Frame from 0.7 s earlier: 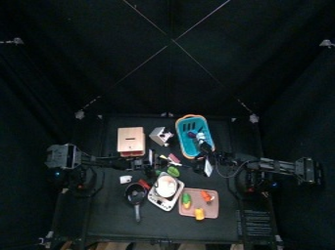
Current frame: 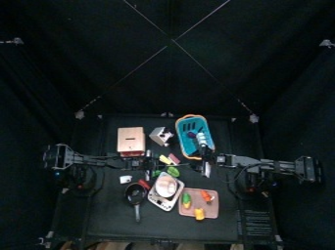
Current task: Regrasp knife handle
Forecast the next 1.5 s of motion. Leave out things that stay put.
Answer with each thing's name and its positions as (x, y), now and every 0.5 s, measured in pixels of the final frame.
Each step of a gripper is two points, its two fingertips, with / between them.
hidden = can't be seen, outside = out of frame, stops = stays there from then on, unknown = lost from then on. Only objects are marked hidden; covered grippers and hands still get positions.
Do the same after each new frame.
robot's right gripper: (188, 167)/(190, 156) (187, 171)/(188, 159) (187, 169)/(187, 160) (186, 167)/(187, 163)

